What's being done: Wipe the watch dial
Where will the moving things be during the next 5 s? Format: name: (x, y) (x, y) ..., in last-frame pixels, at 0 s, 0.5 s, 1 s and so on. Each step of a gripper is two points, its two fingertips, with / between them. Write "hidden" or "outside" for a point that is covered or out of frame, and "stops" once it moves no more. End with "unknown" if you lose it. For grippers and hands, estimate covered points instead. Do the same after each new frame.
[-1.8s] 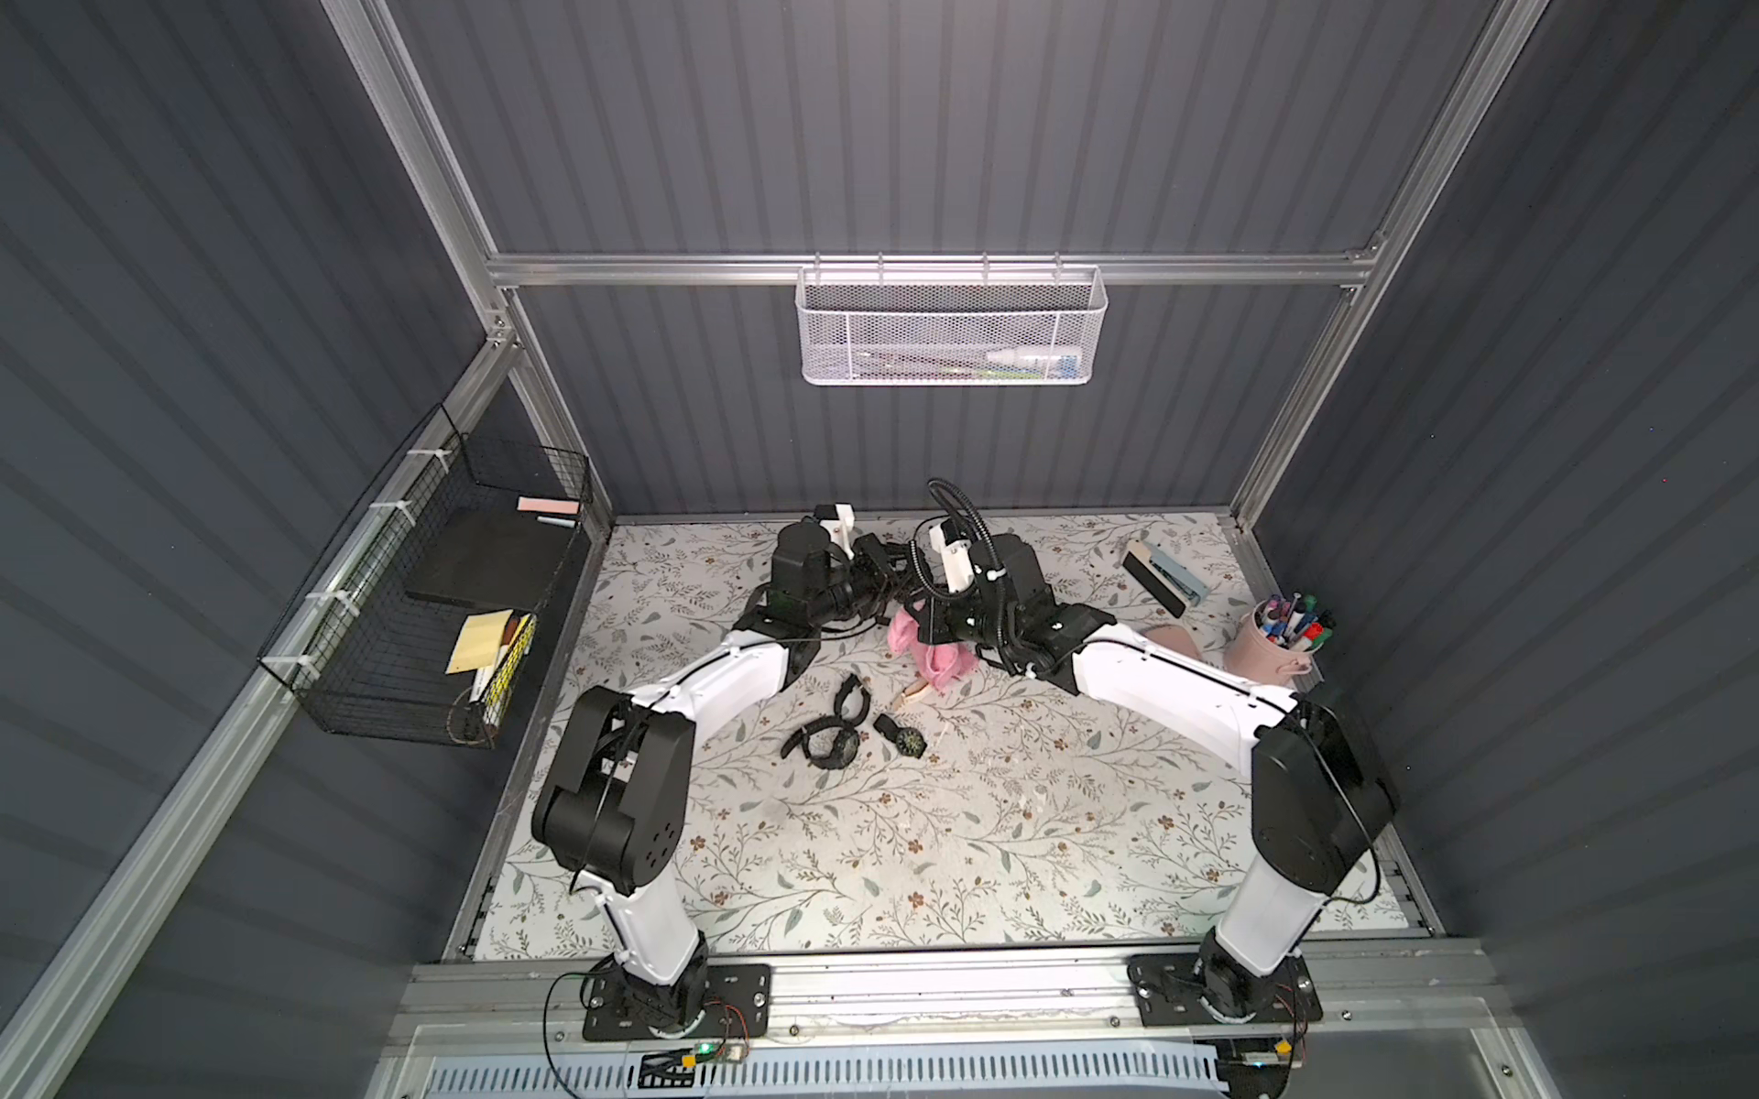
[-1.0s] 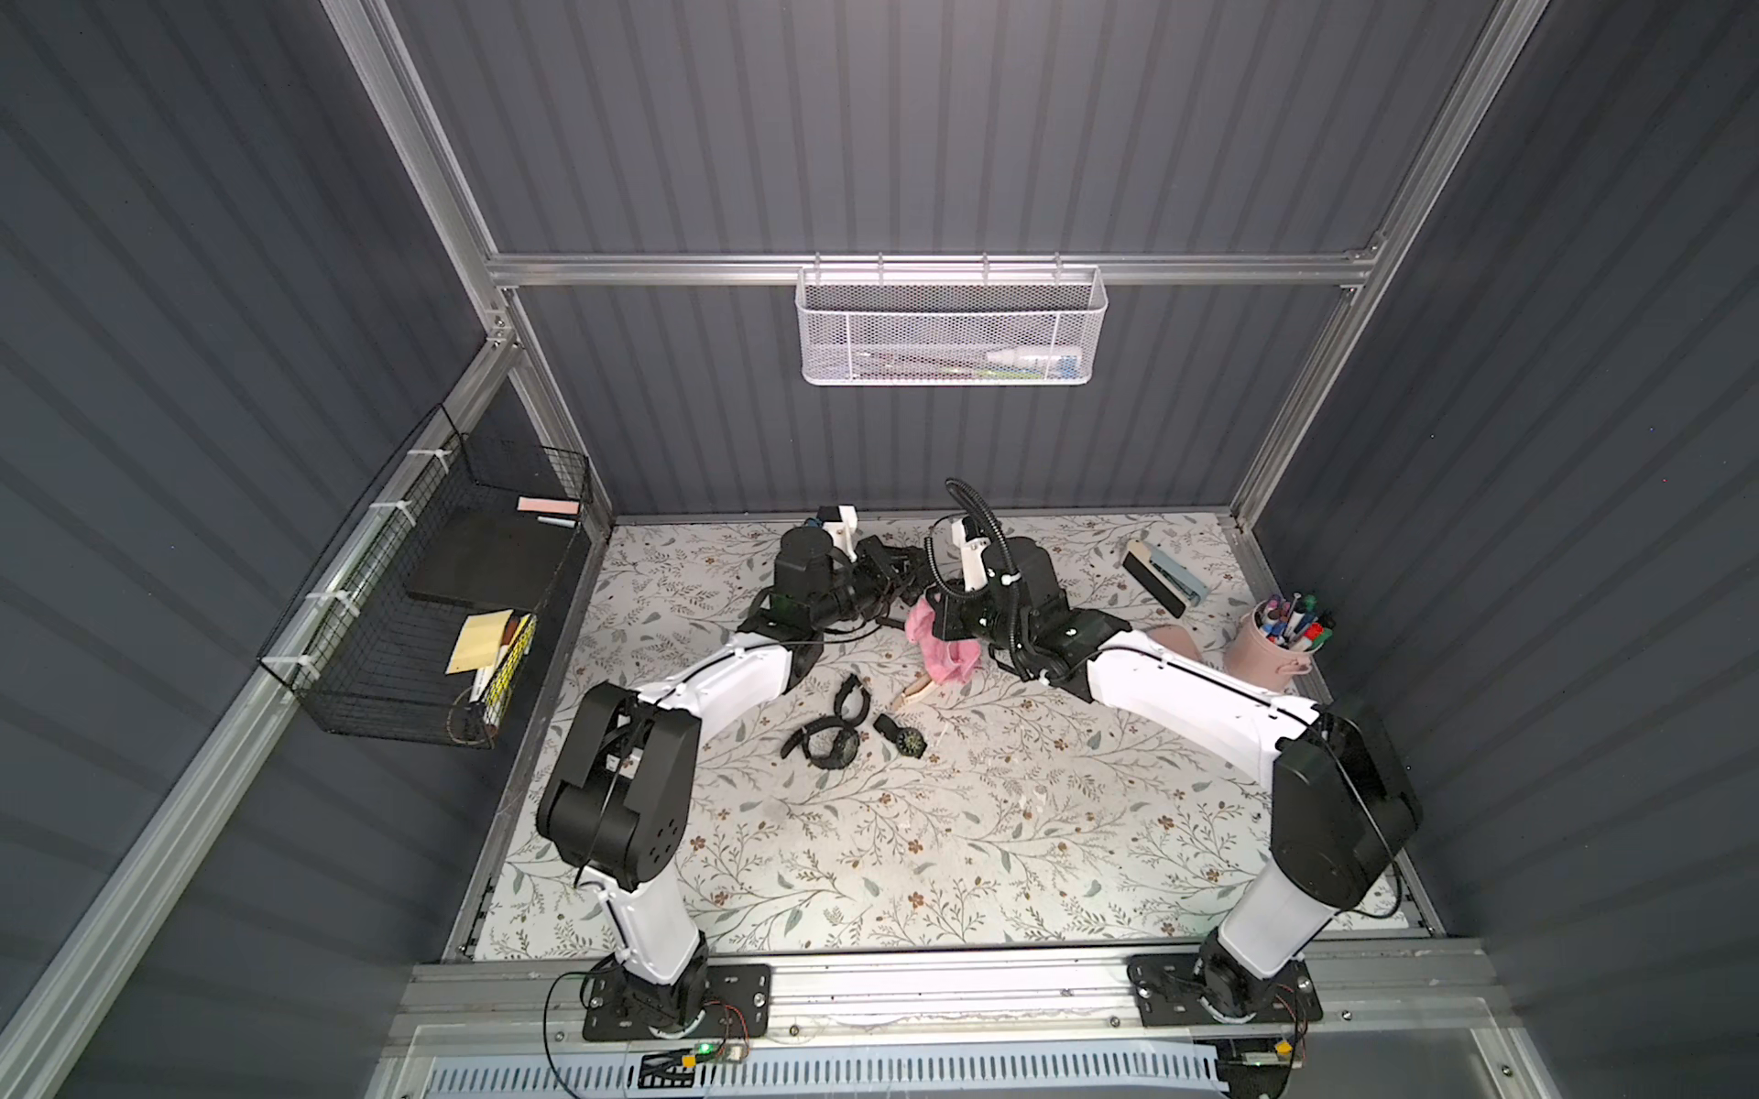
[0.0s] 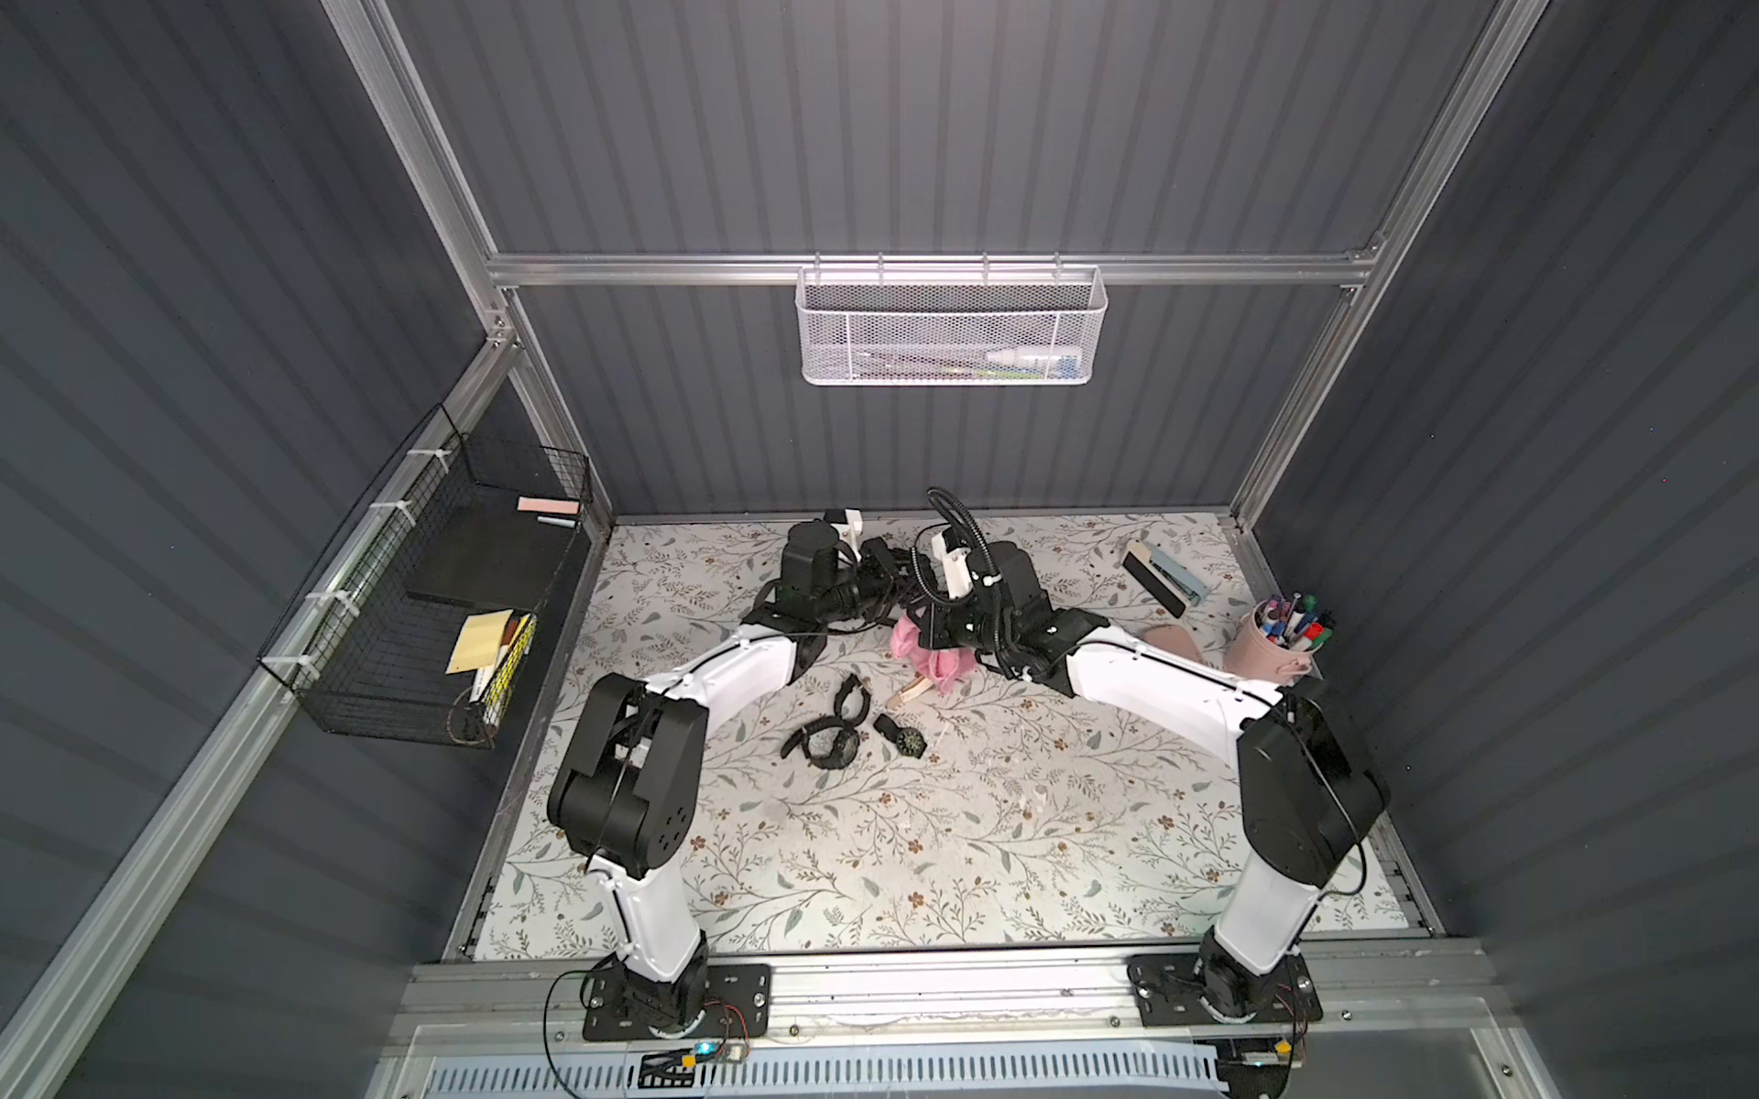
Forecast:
pink cloth: (932, 651) (948, 640) (975, 631) (973, 658) (965, 664) (958, 664) (950, 662) (962, 663) (992, 666) (1023, 669) (1038, 673)
black watch with large dial: (907, 582) (913, 582) (931, 597) (934, 599) (934, 599) (931, 597) (925, 591) (919, 594) (882, 604) (845, 615) (817, 626)
robot's left gripper: (929, 563)/(929, 561) (930, 561)/(931, 560) (943, 583)/(944, 582) (947, 582)/(947, 581) (947, 582)/(948, 581) (947, 580)/(947, 578) (940, 573)/(941, 571) (941, 573)/(942, 572) (944, 579)/(945, 578) (865, 587)/(866, 585) (820, 603)/(820, 601)
robot's right gripper: (906, 611)/(907, 611) (935, 589)/(936, 588) (991, 577)/(992, 577) (964, 627)/(965, 627) (942, 625)/(943, 625) (949, 617)/(950, 617) (929, 613)/(930, 612) (951, 609)/(952, 609) (1024, 614)/(1025, 614) (1040, 622)/(1041, 623) (1041, 637)/(1042, 638)

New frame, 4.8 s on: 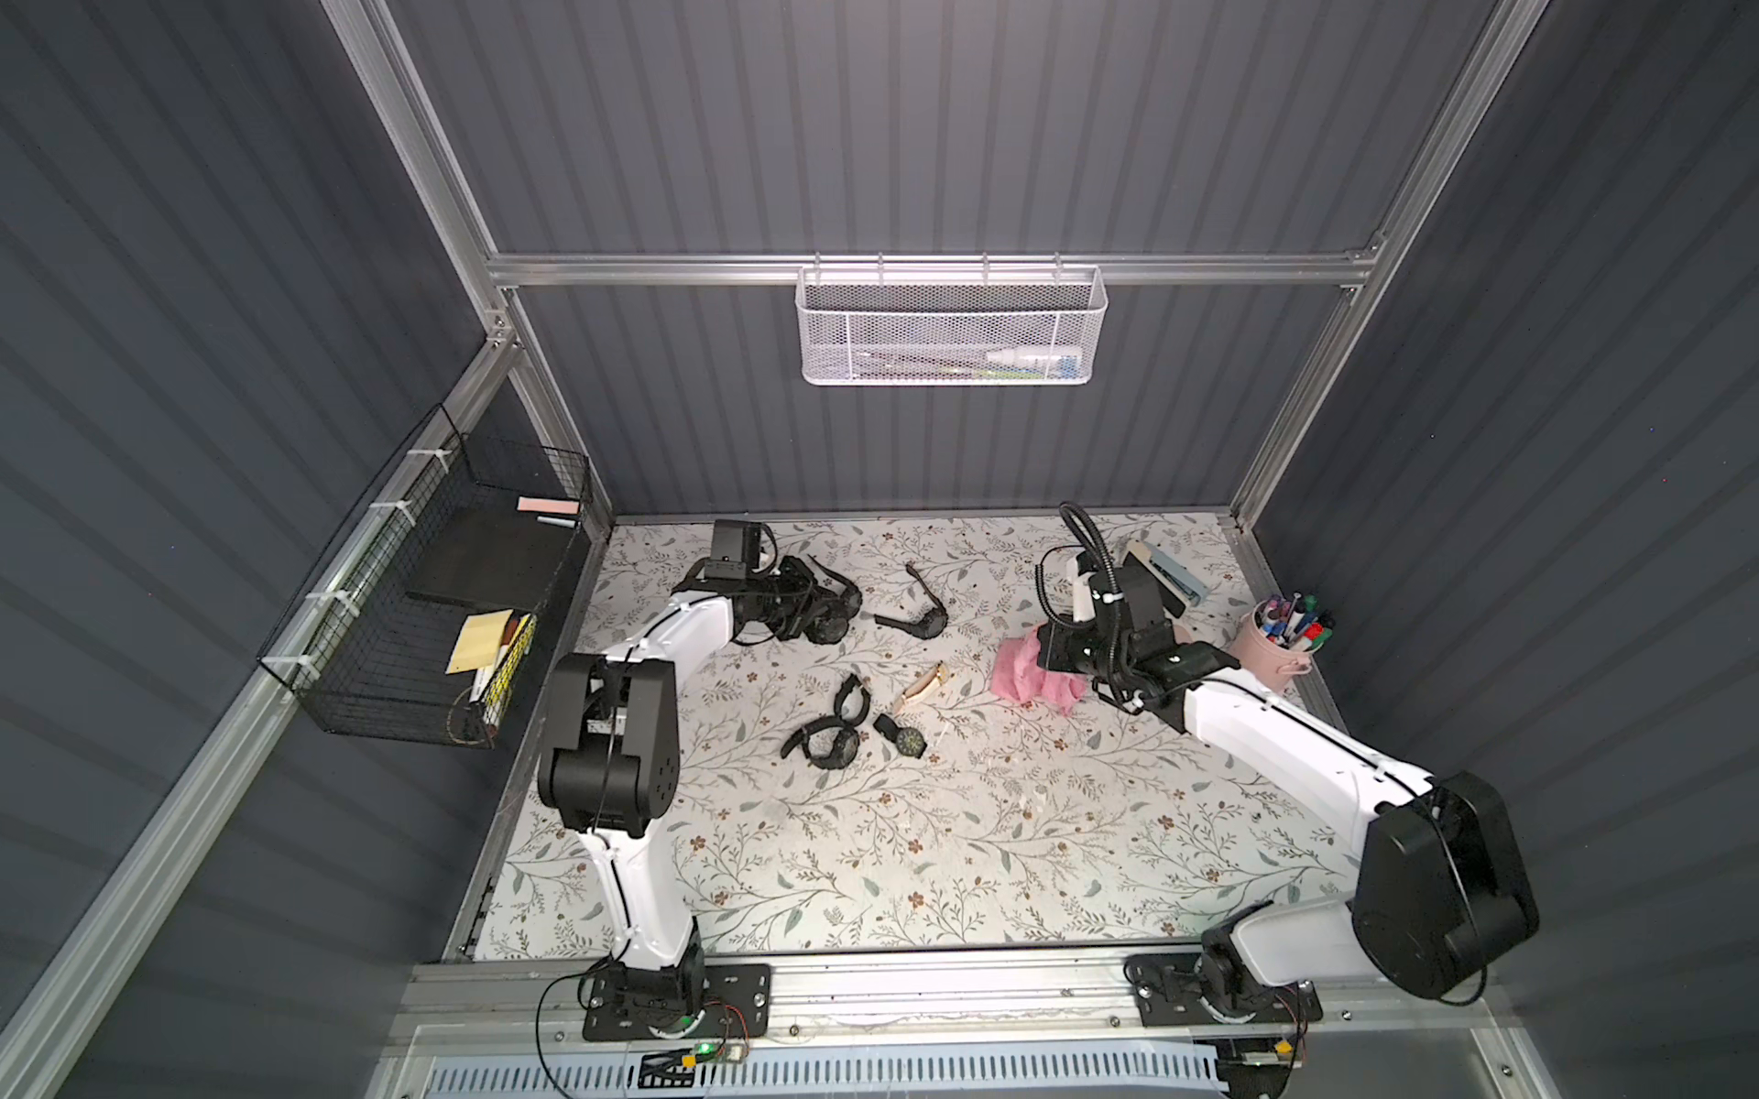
black watch with large dial: (825, 621) (809, 632) (795, 641) (792, 643) hidden hidden hidden hidden hidden hidden hidden
robot's left gripper: (835, 598)/(836, 597) (812, 621)/(813, 620) (799, 633)/(816, 610) (756, 626)/(801, 583) (803, 689)/(851, 665) (814, 723)/(859, 695) (838, 754)/(877, 735) (843, 737)/(883, 721) (841, 737)/(883, 722) (832, 745)/(871, 735) (804, 750)/(844, 741)
robot's right gripper: (1040, 633)/(1040, 633) (1042, 639)/(1042, 639) (1033, 651)/(1034, 651) (1049, 670)/(1052, 670) (1058, 696)/(1104, 707) (1069, 662)/(1128, 670) (1049, 660)/(1106, 664) (1045, 661)/(1101, 665) (1038, 668)/(1091, 672) stops

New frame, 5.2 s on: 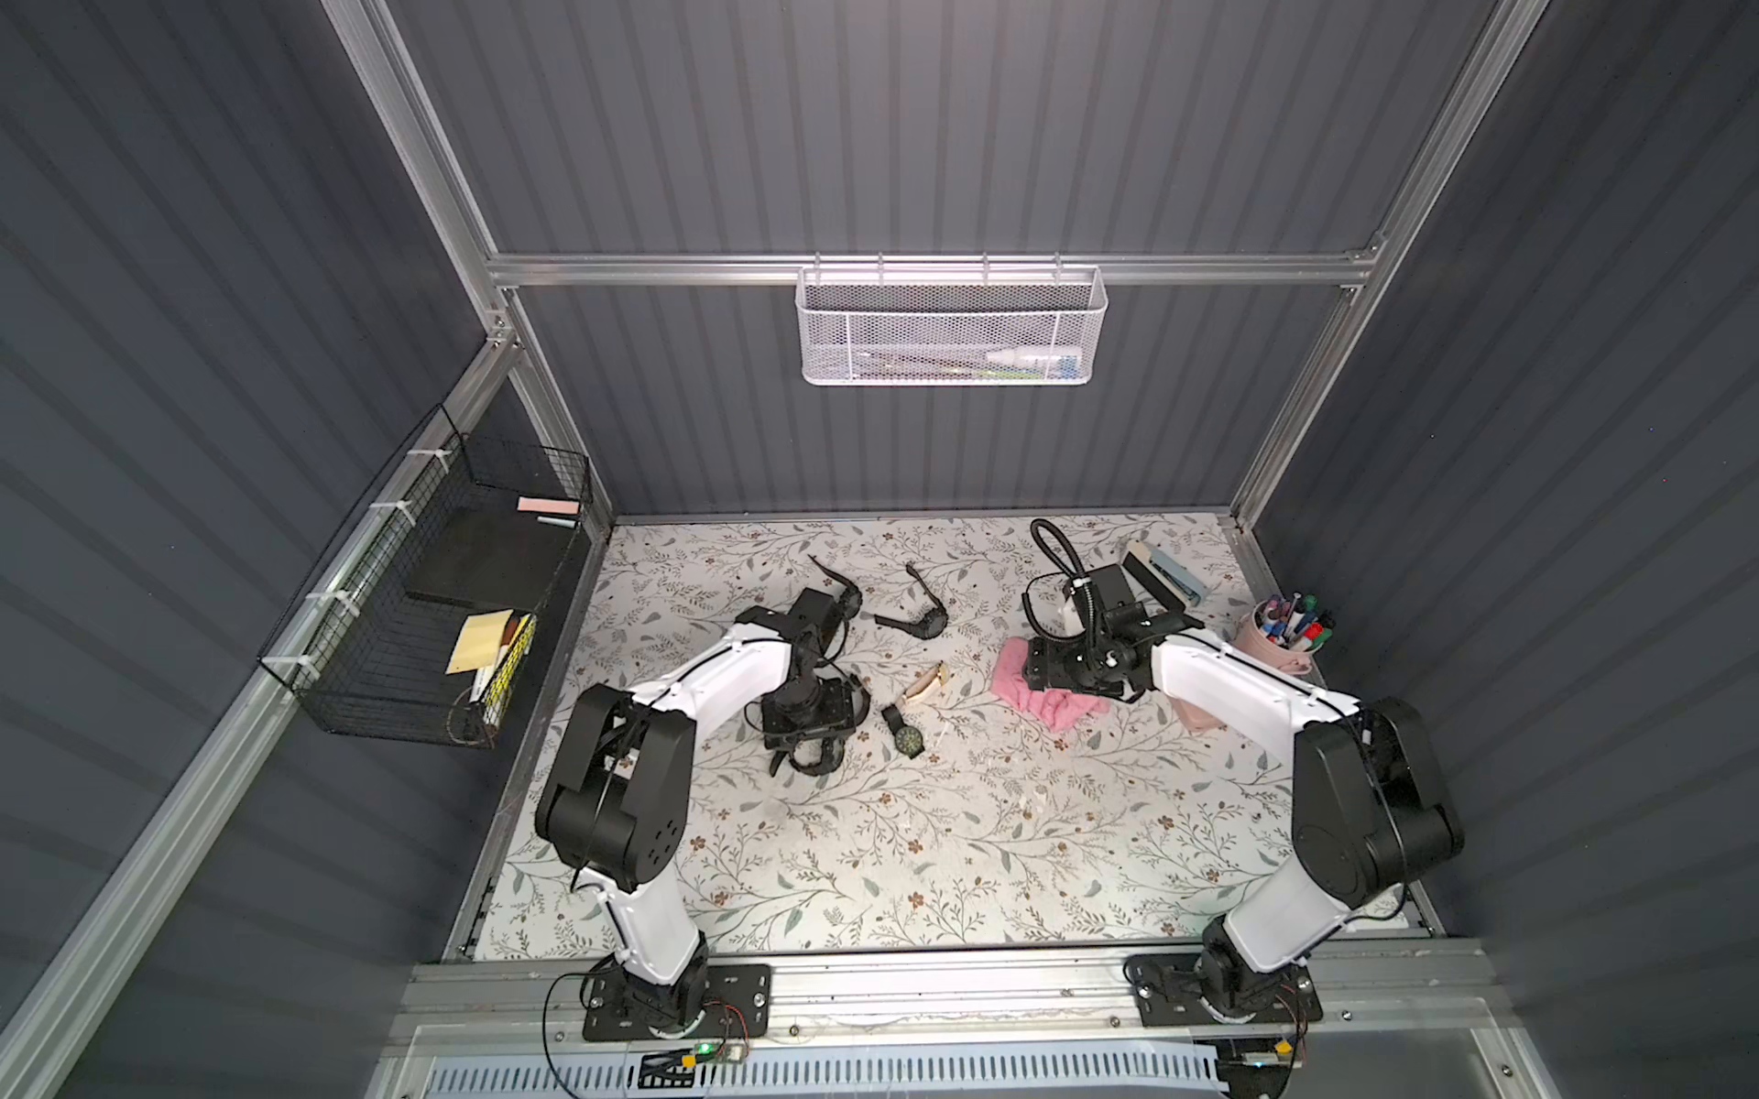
robot's left gripper: (800, 748)/(848, 737) (823, 730)/(864, 711) (823, 739)/(854, 717) (828, 746)/(845, 734) (836, 742)/(848, 734) (837, 743)/(850, 738) (818, 734)/(864, 720) (811, 749)/(849, 730) (814, 747)/(842, 730) (830, 738)/(837, 733) (842, 725)/(845, 723)

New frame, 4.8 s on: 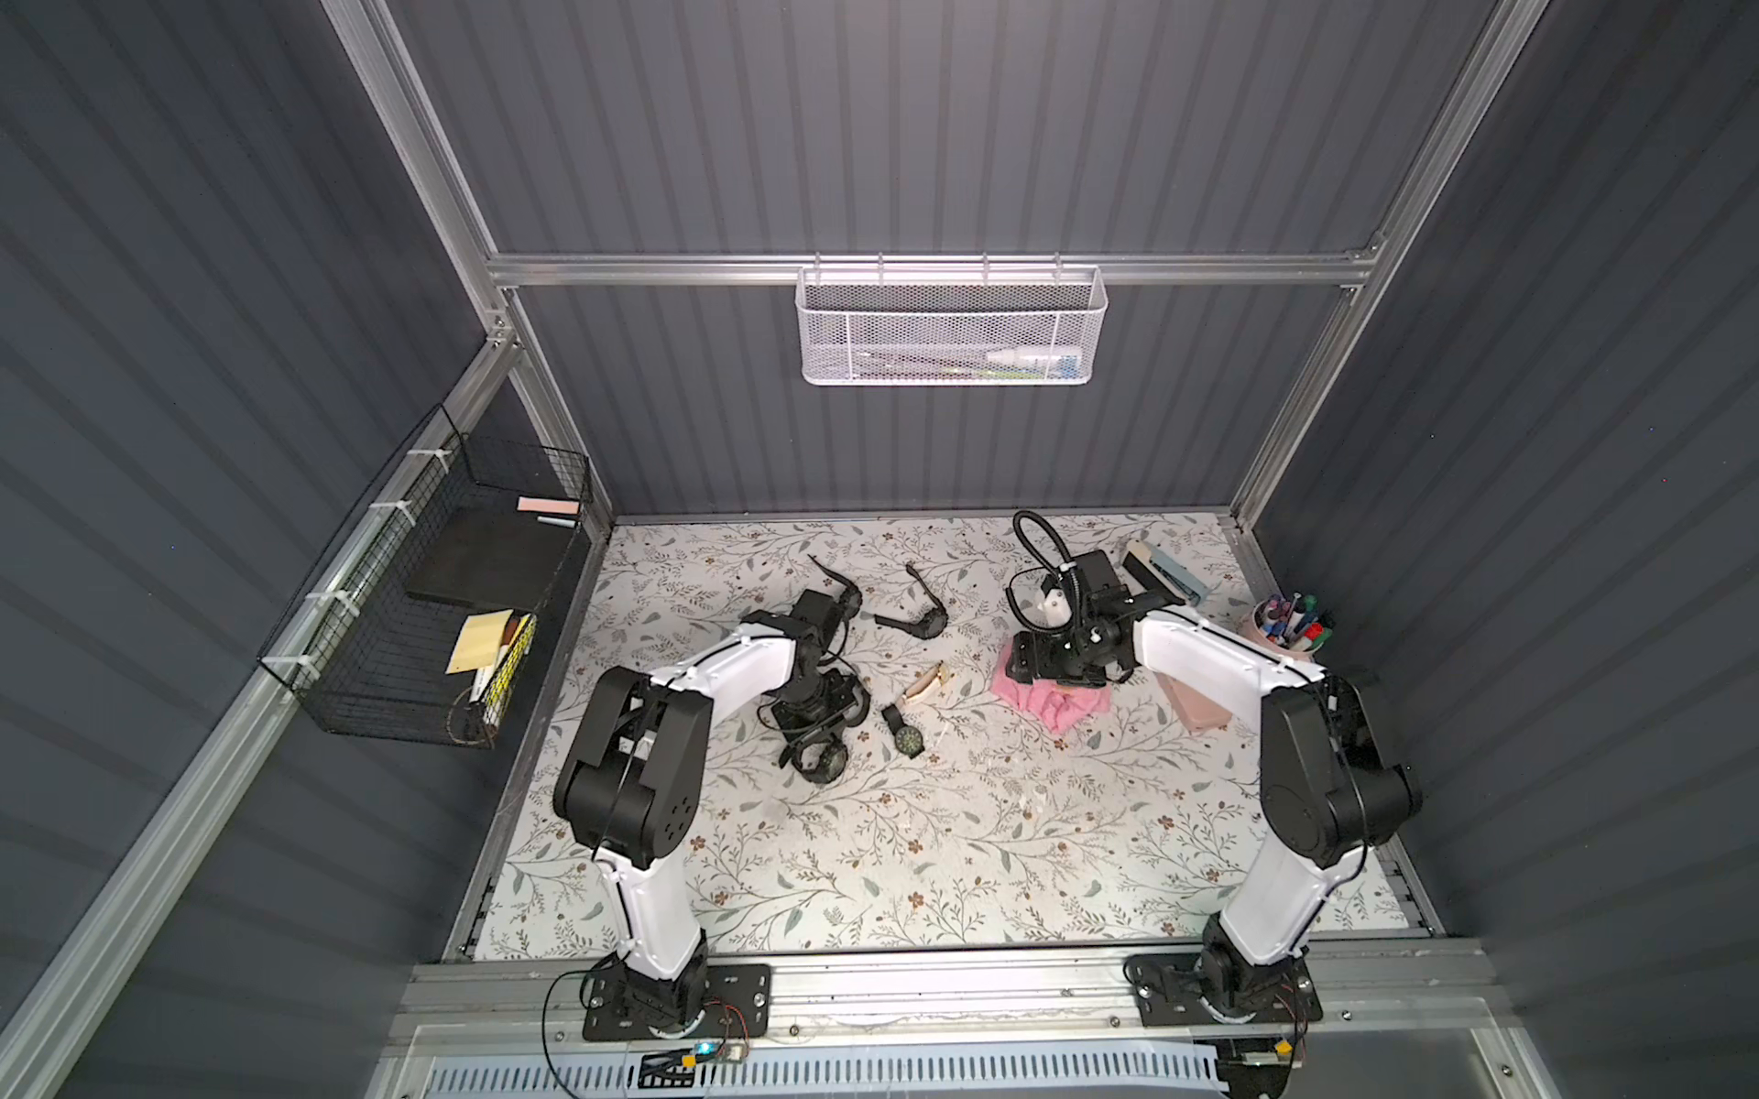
pink cloth: (1044, 687) (1044, 687) (1043, 686) (1040, 683) (1002, 675) (950, 660) (941, 650) stops
chunky black watch: (816, 756) (832, 718) (846, 684) (858, 655) (884, 621) (919, 595) stops
robot's left gripper: (838, 739)/(841, 737) (842, 692)/(844, 690) (863, 660)/(865, 658) (877, 631)/(879, 629) (881, 591)/(883, 589) (927, 575)/(929, 573) (948, 578)/(950, 576) (951, 572)/(953, 570) (954, 577)/(956, 576) (955, 588)/(956, 587) (951, 593)/(953, 591)
robot's right gripper: (1006, 672)/(1053, 676) (1018, 691)/(1055, 690) (1031, 713)/(1054, 712) (1049, 711)/(1050, 711) (1020, 665)/(1021, 665) (953, 651)/(954, 651) (942, 622)/(943, 621) (946, 624)/(948, 624) (942, 627)/(943, 627) (955, 618)/(956, 618) (966, 628)/(967, 628)

